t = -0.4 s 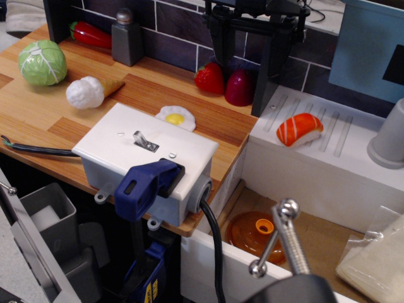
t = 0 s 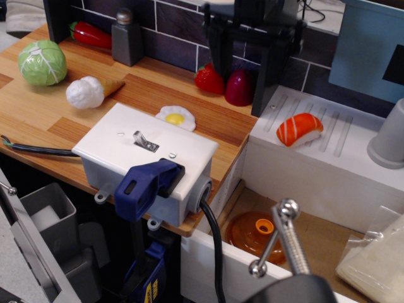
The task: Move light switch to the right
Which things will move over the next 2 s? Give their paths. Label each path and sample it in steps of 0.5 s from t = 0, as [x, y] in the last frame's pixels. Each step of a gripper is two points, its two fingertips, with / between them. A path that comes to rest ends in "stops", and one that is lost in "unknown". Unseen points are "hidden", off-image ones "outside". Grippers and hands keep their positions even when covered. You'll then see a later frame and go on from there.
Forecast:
black robot gripper: [220, 74]/[268, 87] [172, 97]/[219, 112] [119, 117]/[163, 138] [118, 128]/[161, 147] [117, 138]/[159, 156]

